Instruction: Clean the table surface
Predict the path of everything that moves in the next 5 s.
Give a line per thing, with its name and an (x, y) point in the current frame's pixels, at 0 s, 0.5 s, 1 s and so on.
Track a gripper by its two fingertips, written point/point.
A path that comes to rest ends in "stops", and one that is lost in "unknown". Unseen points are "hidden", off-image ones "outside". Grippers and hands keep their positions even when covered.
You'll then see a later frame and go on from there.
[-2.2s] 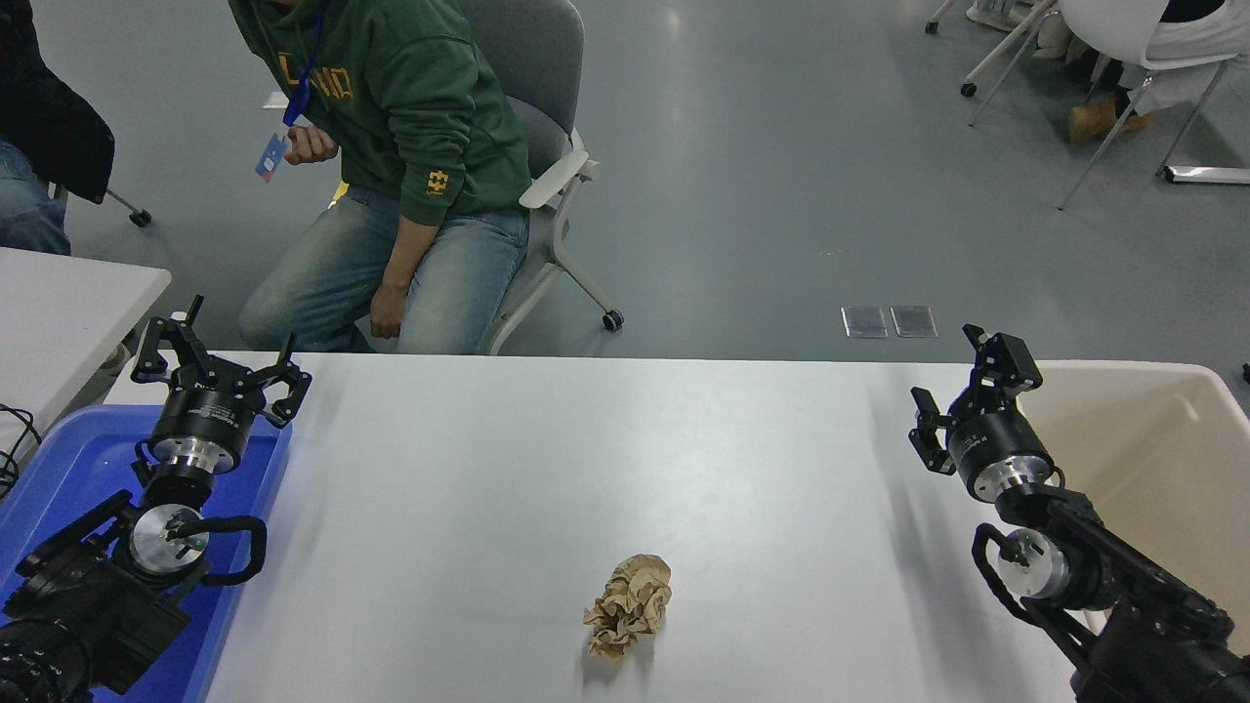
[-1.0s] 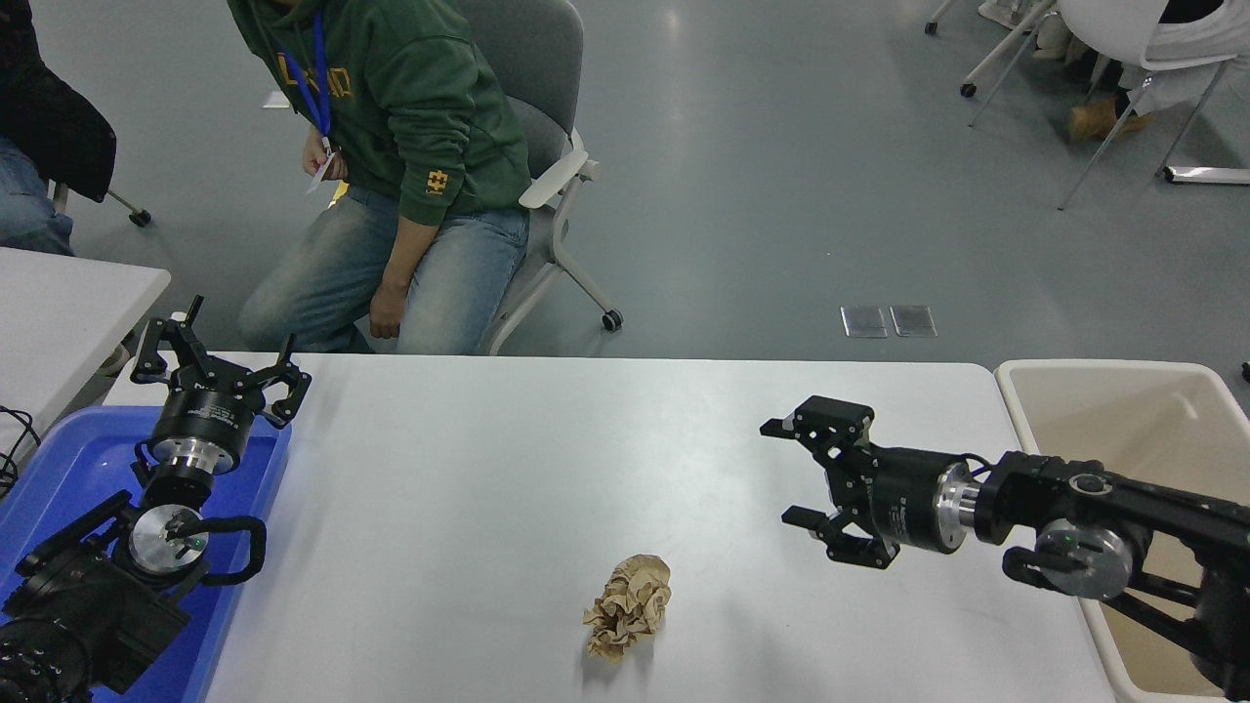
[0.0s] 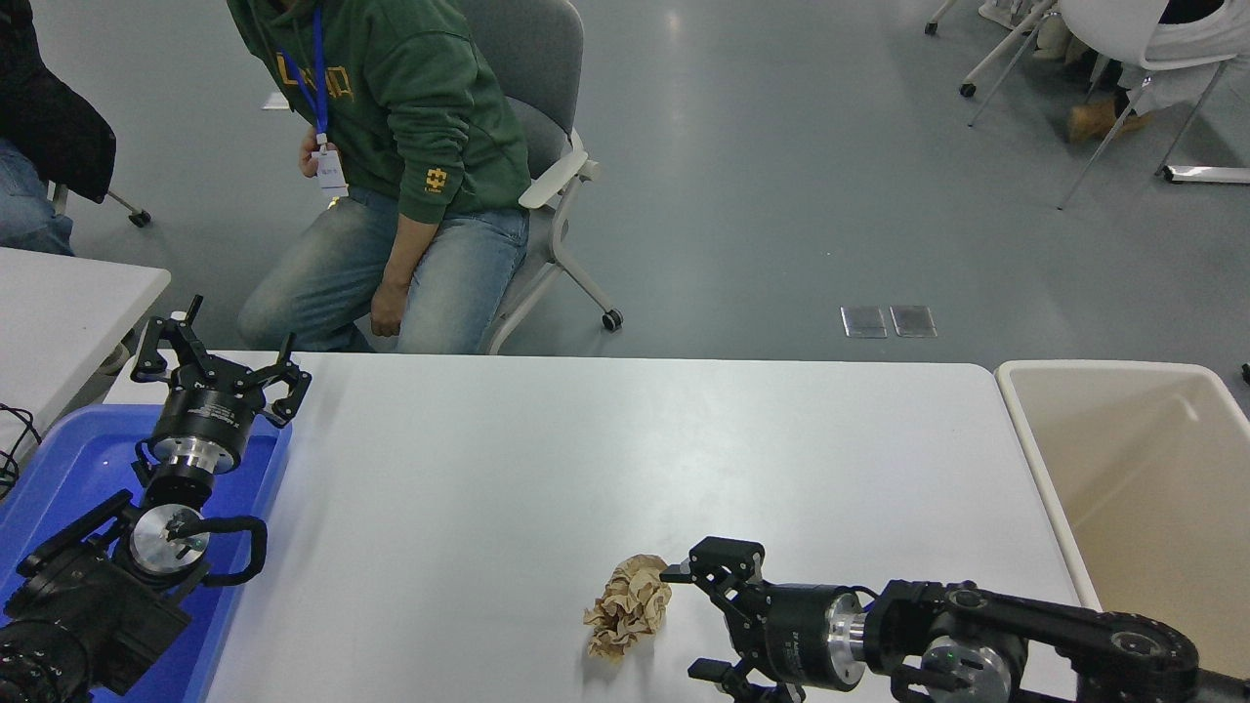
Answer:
crumpled brown paper: (629, 603) (629, 603) (628, 605) (626, 610) (621, 615) (612, 609) (610, 577) (655, 542) (730, 481) (861, 375) (1016, 324)
robot's right gripper: (660, 567)/(682, 655) (641, 561)/(658, 647) (609, 564)/(627, 649) (590, 556)/(608, 640) (597, 576)/(620, 651) (595, 597)/(595, 597) (599, 565)/(599, 565) (644, 540)/(644, 540) (704, 492)/(704, 492) (846, 363)/(846, 363) (1014, 299)/(1014, 299)

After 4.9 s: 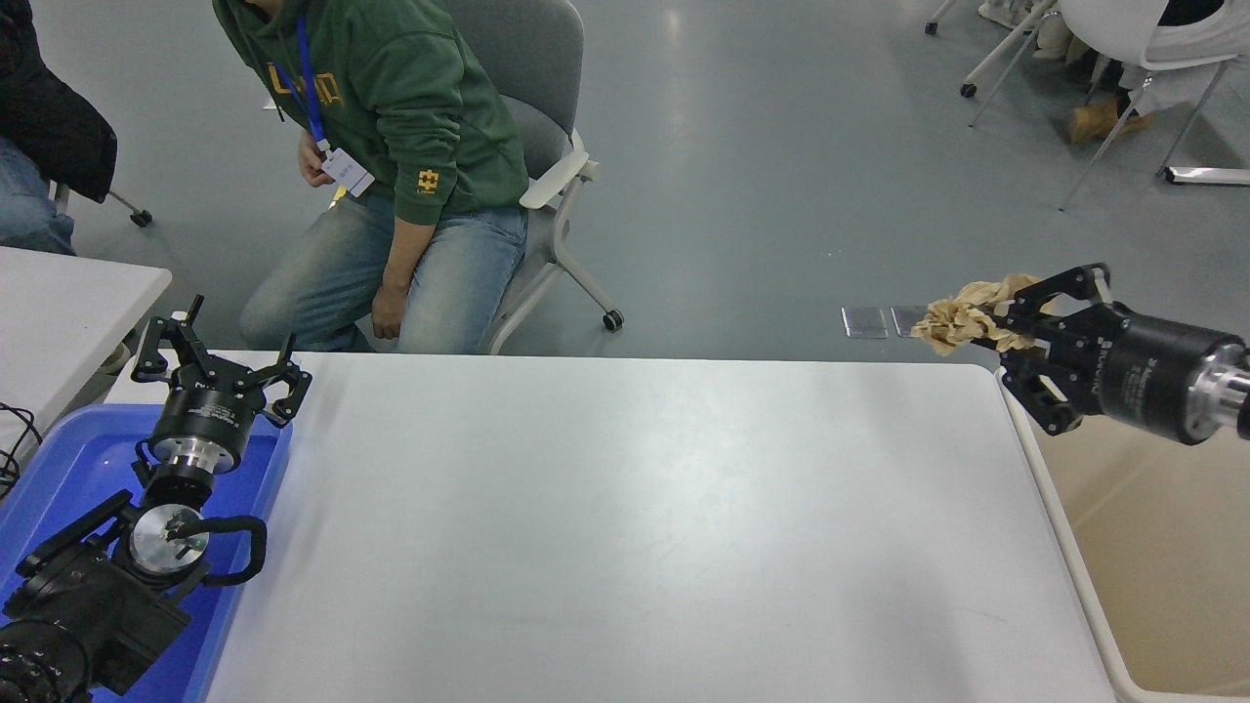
crumpled brown paper: (971, 316) (1153, 347) (1182, 392) (1219, 455) (1231, 490) (1198, 484) (1183, 482) (1182, 486) hidden hidden hidden
robot's right gripper: (968, 307)/(968, 307) (1143, 329)/(1143, 329) (1182, 384)/(1182, 384) (1230, 449)/(1230, 449) outside (1223, 483)/(1223, 483) (1229, 449)/(1190, 512) (1226, 449)/(1187, 517) (1222, 449)/(1183, 516) (1212, 445)/(1183, 515) (1117, 379)/(1080, 446)

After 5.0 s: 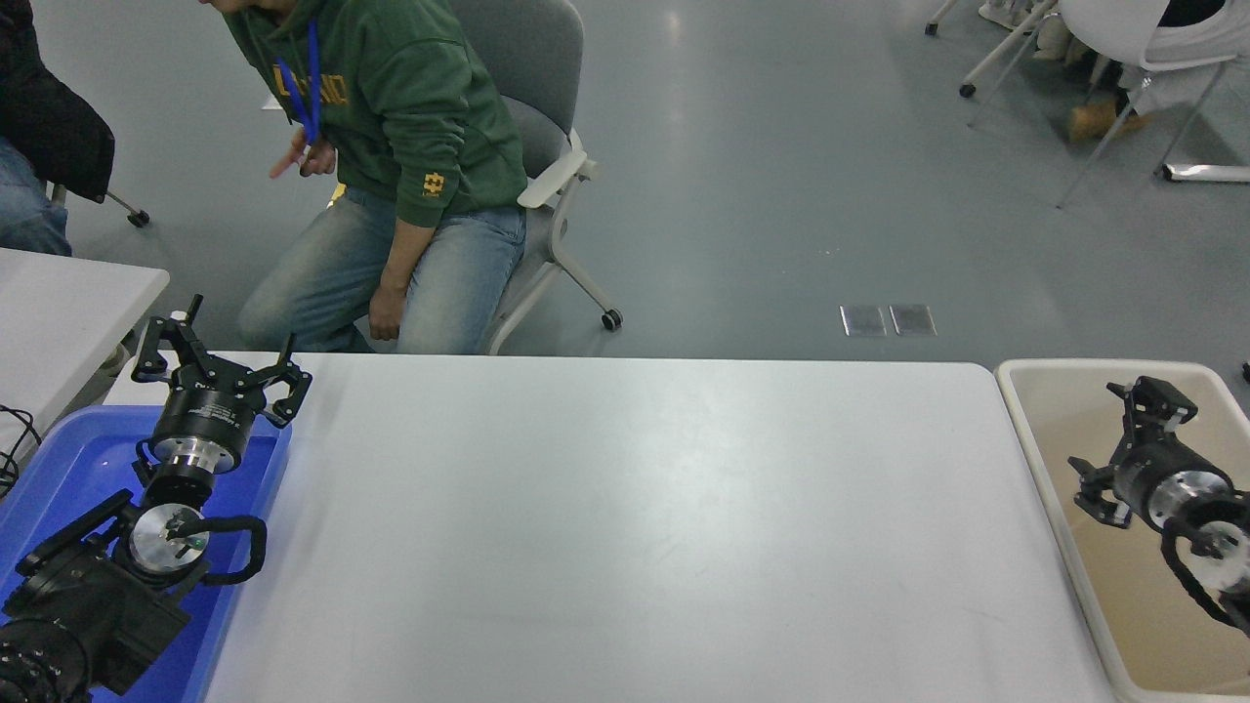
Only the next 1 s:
robot's right gripper: (1128, 385)/(1091, 452) (982, 303)/(926, 360) (947, 291)/(881, 338)

